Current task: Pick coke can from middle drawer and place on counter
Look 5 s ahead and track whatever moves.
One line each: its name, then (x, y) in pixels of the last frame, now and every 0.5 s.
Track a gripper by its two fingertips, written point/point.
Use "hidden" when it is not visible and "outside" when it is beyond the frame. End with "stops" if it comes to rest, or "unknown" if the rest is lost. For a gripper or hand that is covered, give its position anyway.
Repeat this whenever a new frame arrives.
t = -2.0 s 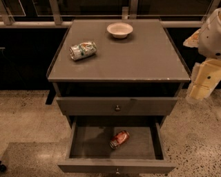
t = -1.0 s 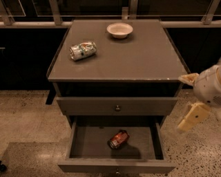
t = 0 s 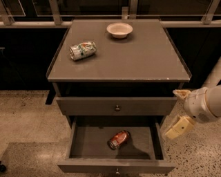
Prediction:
robot gripper with yellow fingers: (164, 137)/(173, 92) (157, 148)/(170, 106) (152, 152)/(167, 113) (148, 154)/(165, 117) (138, 158)/(160, 128) (131, 161)/(152, 132) (128, 161)/(147, 133) (125, 158)/(142, 132) (118, 153)/(134, 129) (117, 152)/(133, 129) (115, 150)/(131, 127)

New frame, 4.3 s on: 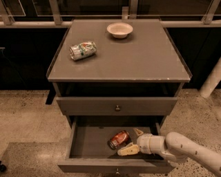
red coke can: (119, 140) (119, 140) (119, 139) (118, 139) (118, 139) (116, 139) (115, 138) (114, 138) (115, 137) (118, 136) (125, 131)
robot gripper with yellow fingers: (118, 153)/(134, 129) (116, 151)/(131, 128) (113, 150)/(130, 128) (110, 149)/(129, 129) (108, 149)/(128, 130) (105, 150)/(126, 130) (105, 149)/(125, 131) (105, 148)/(124, 132) (106, 147)/(124, 132) (109, 145)/(127, 130) (117, 140)/(135, 127)

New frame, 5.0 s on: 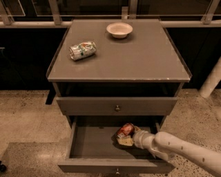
red coke can: (125, 131) (130, 130) (135, 129) (138, 129) (137, 130) (136, 124) (134, 110) (132, 100) (129, 93) (127, 78) (128, 54)
robot gripper with yellow fingers: (117, 140)/(135, 127) (123, 139)/(139, 125) (129, 139)/(144, 123) (133, 140)/(147, 124) (132, 143)/(147, 123) (130, 138)/(146, 115) (128, 124)/(144, 101) (125, 115)/(143, 91) (123, 110)/(141, 82) (119, 97)/(139, 66) (119, 73)/(142, 44)

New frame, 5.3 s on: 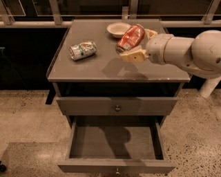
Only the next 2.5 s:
red coke can: (131, 39) (136, 37) (139, 39) (139, 40) (138, 45) (137, 51)
robot gripper with yellow fingers: (121, 56)/(145, 30) (125, 51)/(150, 30) (128, 52)/(153, 34) (127, 52)/(152, 34) (126, 55)/(154, 34) (125, 57)/(156, 33)

